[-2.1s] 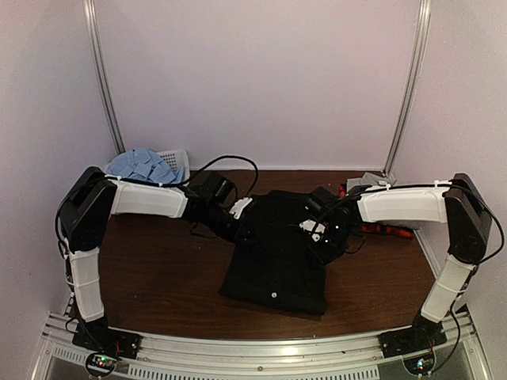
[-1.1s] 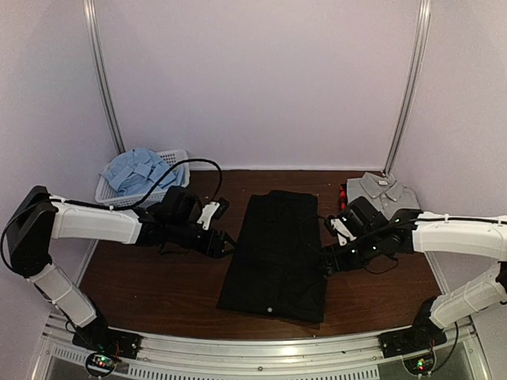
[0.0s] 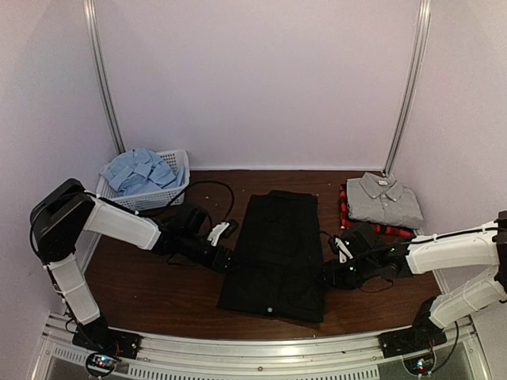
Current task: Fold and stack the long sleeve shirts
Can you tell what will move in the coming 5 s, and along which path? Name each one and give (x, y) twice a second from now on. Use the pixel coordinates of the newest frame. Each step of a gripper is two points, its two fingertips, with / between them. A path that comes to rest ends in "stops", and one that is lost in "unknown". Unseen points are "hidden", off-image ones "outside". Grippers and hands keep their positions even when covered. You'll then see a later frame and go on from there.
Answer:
left gripper: (247, 269)/(248, 266) (247, 260)/(248, 258) (247, 252)/(248, 251) (249, 254)/(250, 252) (246, 252)/(247, 247) (239, 253)/(241, 247) (240, 286)/(241, 281) (239, 295)/(240, 292) (230, 274)/(232, 268) (222, 257)/(223, 254) (221, 261)/(221, 257)
right gripper: (312, 279)/(311, 275) (312, 270)/(311, 268) (312, 259)/(311, 257) (312, 260)/(311, 257) (311, 264)/(309, 258) (303, 270)/(301, 264) (286, 293)/(284, 288) (282, 299)/(280, 295) (287, 314)/(285, 307) (295, 327)/(286, 314) (295, 329)/(285, 320)

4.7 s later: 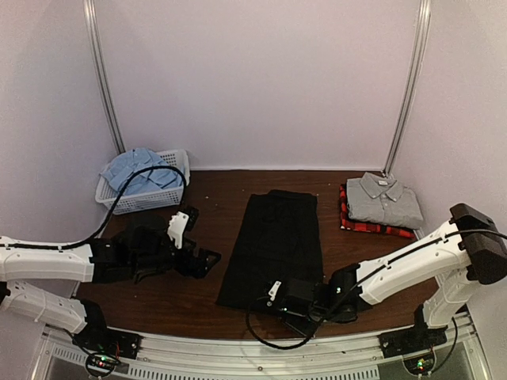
black button-up shirt: (275, 256) (275, 259) (277, 273) (278, 279) (279, 277) (279, 274) (281, 270) (281, 271) (281, 274) stops
left gripper: (220, 257)/(221, 254) (221, 264)/(221, 260) (222, 291)/(218, 269) (236, 319)/(235, 283) (250, 332)/(253, 294) (255, 324)/(259, 291) (260, 305)/(263, 276) (257, 300)/(261, 285) (253, 302)/(256, 296) (244, 316)/(252, 293) (248, 310)/(250, 304)
right gripper: (295, 329)/(284, 317) (295, 329)/(287, 323) (296, 340)/(292, 336) (299, 342)/(296, 338) (302, 333)/(300, 329) (305, 322)/(303, 318) (308, 313)/(306, 309) (303, 314)/(301, 310) stops

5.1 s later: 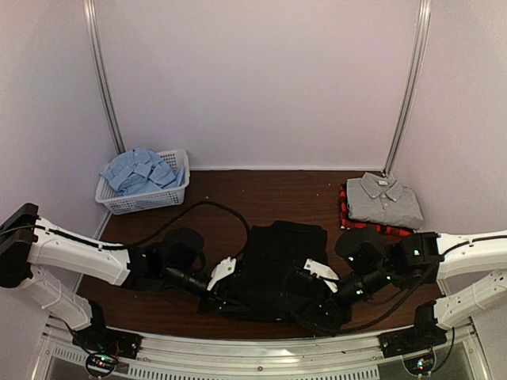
black button-up shirt: (280, 278) (276, 293) (276, 288) (278, 287) (277, 285) (277, 283) (278, 278) (277, 266) (277, 261) stops
left gripper: (249, 309)/(250, 306) (236, 328)/(238, 324) (239, 290)/(241, 288) (252, 274)/(252, 272) (252, 274)/(253, 272) (253, 273)/(254, 270) (254, 262)/(255, 260) (256, 244)/(257, 241) (259, 237)/(260, 234) (252, 232)/(254, 228) (249, 235)/(252, 230)
right gripper: (303, 316)/(302, 312) (304, 326)/(303, 322) (307, 289)/(306, 286) (309, 277)/(307, 273) (310, 275)/(309, 272) (312, 272)/(311, 269) (314, 260)/(313, 256) (316, 243)/(315, 240) (314, 244)/(314, 241) (318, 237)/(317, 233) (317, 223)/(315, 219)

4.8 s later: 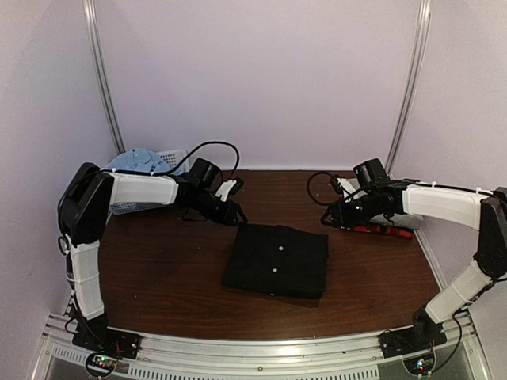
black button-up shirt: (277, 261) (277, 262) (277, 262) (277, 263) (277, 263) (275, 264) (286, 257) (319, 215) (312, 219) (274, 262) (261, 266)
left gripper: (245, 225)/(247, 221) (258, 257)/(262, 249) (271, 289)/(276, 277) (274, 295)/(280, 285) (274, 294)/(280, 285) (271, 296)/(277, 287) (264, 283)/(270, 275) (245, 249)/(250, 241) (218, 222)/(221, 215) (196, 213)/(199, 206) (187, 210)/(190, 203)
right gripper: (322, 223)/(321, 219) (306, 224)/(303, 220) (290, 224)/(285, 220) (291, 230)/(284, 223) (294, 235)/(287, 230) (287, 244)/(283, 241) (298, 238)/(295, 235) (322, 201)/(319, 198) (298, 215)/(294, 212) (249, 267)/(245, 264) (225, 286)/(220, 281)

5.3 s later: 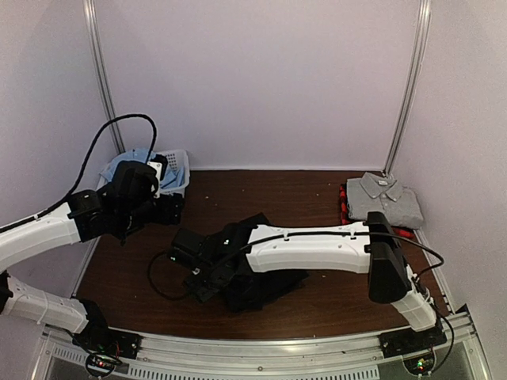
black button-up shirt: (253, 263) (254, 262) (254, 263) (254, 265) (247, 264) (237, 255) (237, 255) (240, 258) (245, 264) stops
left gripper: (181, 207)/(184, 199) (207, 236)/(210, 228) (225, 257)/(226, 251) (235, 263)/(236, 259) (231, 247)/(233, 242) (224, 226)/(225, 219) (217, 239)/(219, 230) (215, 266)/(217, 259) (213, 252)/(214, 247) (201, 223)/(203, 216) (197, 225)/(199, 219)
right gripper: (203, 301)/(195, 292) (262, 240)/(259, 231) (279, 266)/(276, 259) (280, 290)/(278, 286) (268, 289)/(266, 283) (269, 262)/(266, 255) (260, 235)/(256, 228) (267, 245)/(263, 239) (290, 243)/(288, 238) (326, 206)/(324, 200) (338, 212)/(335, 208)

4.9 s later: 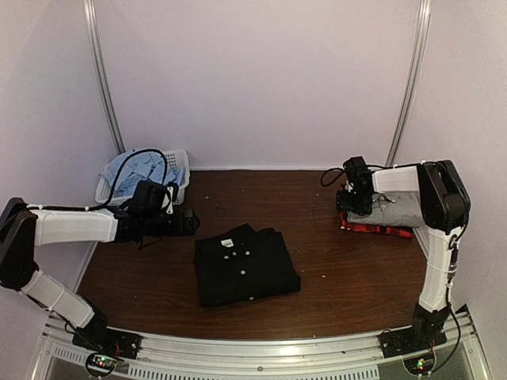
black button-up shirt: (245, 266) (245, 266) (245, 266) (243, 266) (233, 269) (232, 269) (236, 271) (252, 250) (299, 202) (324, 211) (329, 214)
folded gray shirt: (384, 201) (347, 214) (326, 222) stops
folded red plaid shirt: (376, 210) (342, 222) (321, 230) stops
left gripper: (198, 226)/(200, 219) (191, 224)/(193, 218) (194, 253)/(195, 247) (206, 257)/(207, 252) (203, 263)/(204, 256) (204, 264)/(205, 257) (204, 271)/(205, 266) (215, 242)/(215, 239) (262, 195)/(263, 191) (291, 203)/(292, 200) (297, 211)/(298, 205)
right gripper: (342, 209)/(340, 205) (305, 231)/(304, 226) (278, 243)/(275, 233) (267, 259)/(265, 250) (257, 275)/(256, 268) (263, 273)/(261, 266) (264, 271)/(263, 266) (280, 246)/(279, 243) (325, 194)/(324, 191) (350, 202)/(349, 199) (356, 208)/(354, 203)

